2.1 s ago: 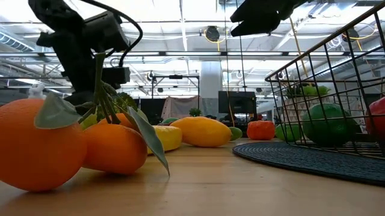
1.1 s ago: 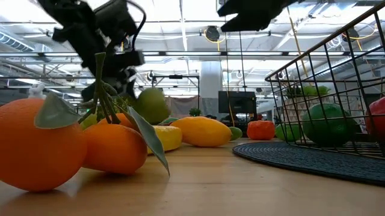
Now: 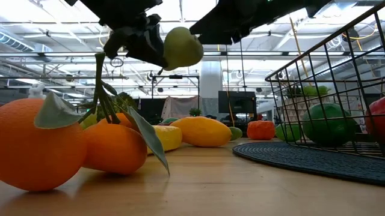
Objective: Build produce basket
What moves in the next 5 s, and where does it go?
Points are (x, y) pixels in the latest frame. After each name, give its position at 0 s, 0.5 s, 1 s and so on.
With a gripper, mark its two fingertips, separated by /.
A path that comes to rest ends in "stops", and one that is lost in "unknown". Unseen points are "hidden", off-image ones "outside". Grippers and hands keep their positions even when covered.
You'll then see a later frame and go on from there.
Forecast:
yellow-green pear: (182, 49) (184, 37) (185, 31) (184, 31) (191, 24) (226, 9) (293, 8) (364, 26) (370, 64) (371, 93) (374, 116)
robot's left gripper: (172, 59)/(168, 65) (179, 44)/(172, 53) (180, 41)/(173, 51) (181, 39)/(173, 52) (175, 42)/(166, 62) (168, 50)/(161, 67) (174, 48)/(168, 61) (174, 48)/(168, 60) (176, 47)/(170, 58) (176, 45)/(171, 55) (176, 46)/(172, 54)
robot's right gripper: (193, 30)/(199, 41) (192, 11)/(192, 36) (192, 15)/(192, 35) (192, 16)/(192, 33) (195, 11)/(194, 29) outside/(228, 19) outside/(292, 6) outside/(361, 24) (377, 37)/(361, 60) (377, 60)/(363, 77) (363, 34)/(350, 65)

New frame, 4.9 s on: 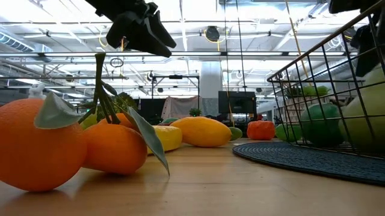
dark red apple: hidden hidden hidden hidden hidden hidden hidden (18, 84) (119, 31) (155, 41) (165, 31)
robot's left gripper: (176, 46)/(171, 55) (173, 47)/(168, 55) (150, 43)/(146, 45) (106, 61)/(90, 53) (20, 50)/outside outside outside (26, 104)/outside (127, 33)/(107, 42) (152, 44)/(151, 48) (163, 42)/(158, 31)
robot's right gripper: (378, 45)/(361, 72) outside/(282, 6) (244, 15)/(248, 29) (229, 8)/(234, 26) (229, 2)/(232, 23) outside/(233, 14) outside/(231, 18) outside/(230, 17) outside/(217, 15) (192, 5)/(192, 9) (175, 19)/(178, 11)

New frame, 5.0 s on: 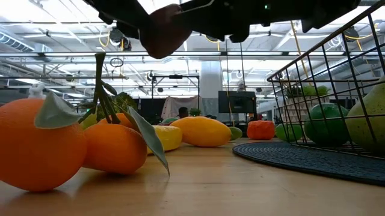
dark red apple: (165, 31) (165, 27) (166, 27) (172, 25) (219, 8) (303, 4) hidden hidden hidden hidden hidden
robot's left gripper: (163, 42)/(158, 31) (166, 38)/(161, 25) (165, 31)/(160, 13) (141, 12)/outside outside (139, 13)/outside stops
robot's right gripper: (175, 19)/(178, 11) (175, 23)/(177, 18) (174, 16)/(176, 16) (178, 6)/(181, 17) outside/(218, 4) outside/(306, 4) outside outside outside outside outside

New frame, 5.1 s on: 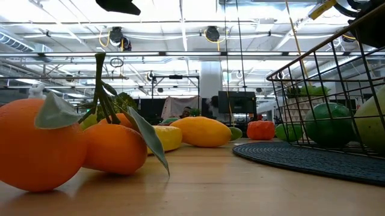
bright green pear: hidden hidden hidden hidden hidden hidden hidden hidden (30, 55) (84, 36) (138, 16)
robot's left gripper: (141, 12)/outside (141, 9)/outside (115, 30)/(105, 15) (77, 57)/(63, 49) (40, 110)/(14, 109) (21, 137)/outside (6, 148)/outside (10, 136)/outside (85, 51)/(77, 43) outside outside
robot's right gripper: outside outside (292, 3)/(293, 43) (244, 5)/(251, 24) (234, 6)/(241, 25) (234, 6)/(239, 27) (234, 7)/(239, 26) (234, 6)/(239, 26) (233, 4)/(239, 26) outside/(226, 20) outside/(206, 11)

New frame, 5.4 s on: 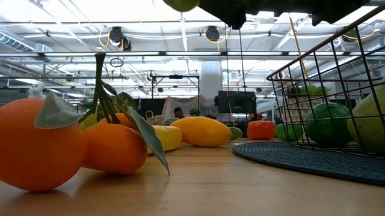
bright green pear: (182, 0) (200, 7) (204, 5) (211, 10) (226, 20) (270, 38) (314, 57) (342, 78) (342, 104) (339, 120) (340, 120)
large dark green lime: (330, 125) (330, 125) (330, 125) (330, 125) (330, 125) (330, 125) (330, 125) (328, 125) (321, 125) (316, 125) (316, 125)
robot's left gripper: outside outside outside outside (176, 5)/outside (166, 38)/(167, 38) (172, 40)/(172, 38) (172, 39)/(173, 37) (172, 39)/(172, 37) (172, 39)/(172, 38) (172, 42)/(172, 42)
robot's right gripper: outside/(200, 4) outside/(200, 2) outside outside/(200, 1) outside/(219, 18) (259, 28)/(259, 49) (302, 29)/(299, 53) (328, 67)/(326, 81) (333, 70)/(329, 87) (298, 1)/(292, 39) (241, 45)/(250, 56)

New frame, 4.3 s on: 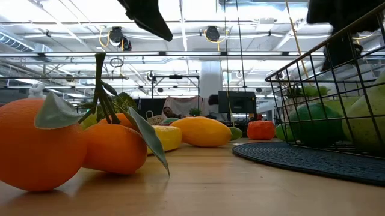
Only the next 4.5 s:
dark red mango: hidden hidden hidden hidden hidden hidden hidden (228, 125) (259, 126) (257, 127)
robot's left gripper: (172, 39)/(172, 37) (173, 40)/(172, 40) (172, 46)/(172, 46) (158, 58)/(157, 58) (152, 61)/(151, 61) (155, 59)/(154, 59) (155, 59)/(155, 59) (155, 57)/(154, 58) stops
robot's right gripper: (329, 40)/(324, 69) (252, 18)/(257, 39) (222, 61)/(232, 69) (197, 75)/(204, 75) (194, 101)/(198, 97) (195, 104)/(205, 103) (192, 107)/(201, 108) (199, 110)/(209, 114) (229, 84)/(230, 87) (247, 99)/(252, 101)

